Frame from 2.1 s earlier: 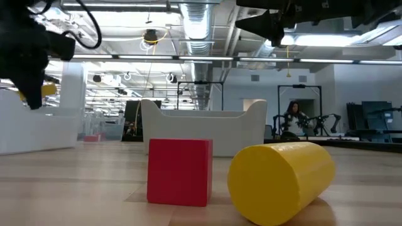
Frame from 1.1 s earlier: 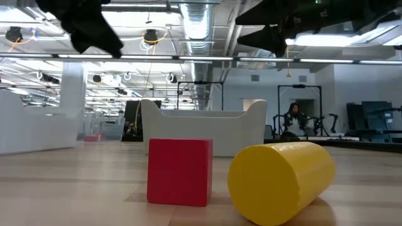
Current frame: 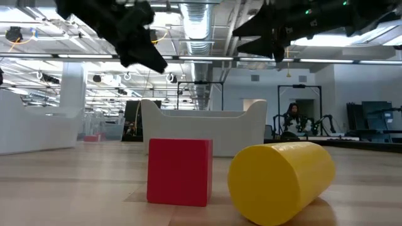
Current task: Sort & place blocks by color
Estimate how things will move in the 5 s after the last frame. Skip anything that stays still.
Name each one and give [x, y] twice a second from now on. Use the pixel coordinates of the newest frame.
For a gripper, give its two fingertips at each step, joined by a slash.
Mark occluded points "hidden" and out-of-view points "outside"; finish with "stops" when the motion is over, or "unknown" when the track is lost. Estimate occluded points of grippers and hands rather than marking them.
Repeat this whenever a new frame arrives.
red cube: [180, 172] [180, 172] [180, 172] [180, 172] [180, 172] [180, 172] [180, 172] [177, 109] [170, 30] [154, 60] [129, 92]
robot's left gripper: [163, 70]/[165, 66] [176, 94]/[182, 89] [193, 99]/[196, 92] [202, 68]/[204, 64] [165, 28]/outside [195, 92]/[156, 51] [202, 176]/[172, 192] [201, 169]/[195, 172] [170, 43]/[168, 38] [155, 65]/[157, 62] [128, 94]/[131, 93]
robot's right gripper: [233, 33]/[238, 49] [237, 65]/[245, 73] [240, 73]/[249, 76] [239, 73]/[246, 80] [236, 54]/[242, 70] [249, 12]/[252, 39] [259, 2]/[261, 34] [259, 4]/[261, 35] [262, 10]/[264, 39] [261, 16]/[263, 43] [261, 16]/[262, 43]

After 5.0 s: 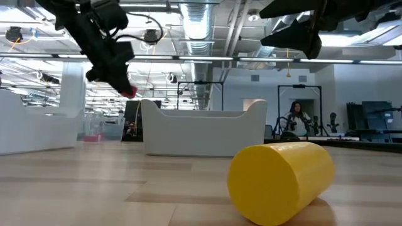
red cube: [129, 92] [105, 112] [92, 131] stops
robot's left gripper: [128, 94]/[131, 93] [102, 114]/[107, 114] [107, 101]/[119, 101] [142, 56]/[146, 48] [152, 57]/[154, 51] [171, 61]/[173, 56] [179, 47]/[181, 40] [179, 51]/[180, 44] [179, 49]/[180, 43] stops
robot's right gripper: [261, 16]/[262, 43] [263, 23]/[262, 50] [264, 33]/[266, 61] [249, 43]/[256, 67] [239, 73]/[248, 88] [242, 79]/[252, 93] [216, 100]/[223, 106] [204, 136]/[209, 136] [207, 135]/[213, 136] stops

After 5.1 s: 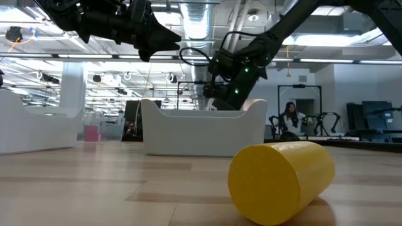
robot's left gripper: [179, 47]/[181, 40] [179, 47]/[181, 40] [180, 46]/[180, 38] [180, 46]/[180, 38] [178, 65]/[178, 60] [197, 100]/[199, 97] [202, 113]/[205, 108] [189, 118]/[197, 115] [184, 133]/[193, 129] [183, 137]/[194, 134] [184, 137]/[192, 134]
robot's right gripper: [209, 136]/[213, 135] [204, 126]/[208, 125] [206, 132]/[209, 131] [212, 132]/[214, 131] [219, 108]/[223, 110] [233, 86]/[236, 94] [241, 87]/[243, 96] [241, 89]/[243, 98] [250, 99]/[252, 107] [261, 83]/[259, 93] [275, 47]/[270, 60]

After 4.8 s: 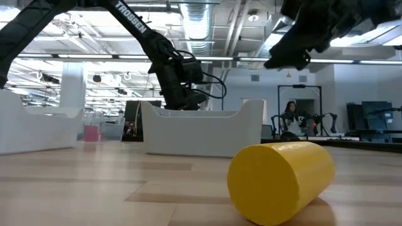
red rectangular block: hidden hidden hidden hidden hidden hidden hidden hidden hidden [209, 100] [220, 89]
robot's left gripper: [183, 137]/[193, 134] [184, 137]/[193, 134] [187, 136]/[195, 133] [184, 141]/[193, 139] [185, 145]/[189, 144] [186, 132]/[191, 131] [189, 130]/[197, 128] [196, 128]/[206, 126] [199, 143]/[207, 141] [209, 124]/[211, 124] [218, 86]/[219, 86]
robot's right gripper: [270, 54]/[265, 68] [276, 51]/[273, 62] [287, 54]/[288, 64] [287, 61]/[288, 72] [286, 54]/[286, 65] [287, 53]/[287, 65] [286, 51]/[286, 64] [283, 48]/[283, 61] [284, 47]/[283, 60] [289, 43]/[286, 57] [287, 39]/[285, 53]

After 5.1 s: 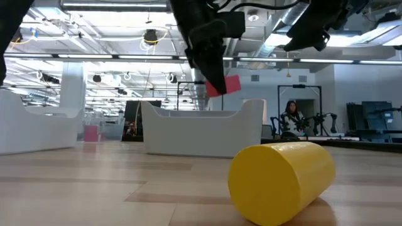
yellow cylinder: [281, 182] [281, 182] [281, 182] [281, 182] [281, 182] [281, 182] [281, 182] [281, 182] [280, 181] [275, 161] [256, 90]
red rectangular block: [223, 86] [209, 90] hidden hidden hidden hidden hidden hidden hidden hidden hidden
robot's left gripper: [220, 90]/[220, 90] [209, 90]/[210, 87] [208, 87]/[208, 79] [205, 70]/[200, 57] [210, 60]/[202, 30] [227, 31]/outside outside outside outside outside outside
robot's right gripper: [288, 36]/[285, 50] [287, 27]/[284, 43] [284, 20]/[281, 38] [281, 16]/[280, 36] [280, 15]/[279, 38] [285, 18]/[279, 42] outside/[263, 27] [283, 23]/[254, 57] [326, 121]/[262, 135] [335, 214]/[271, 198] [304, 167]/[279, 169]

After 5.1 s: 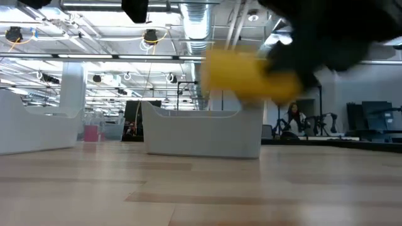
yellow cylinder: [252, 76] hidden hidden [146, 5] [71, 77] [35, 106] hidden hidden hidden hidden hidden
robot's left gripper: outside outside outside outside [63, 81]/[64, 78] [53, 98]/[59, 92] [121, 22]/[120, 14] outside outside [109, 19]/[109, 19] [101, 12]/[101, 12]
robot's right gripper: [276, 98]/[258, 112] outside outside outside outside outside outside [326, 4]/[325, 6] [326, 25]/[326, 25] [314, 53]/[313, 53] [312, 57]/[312, 57]

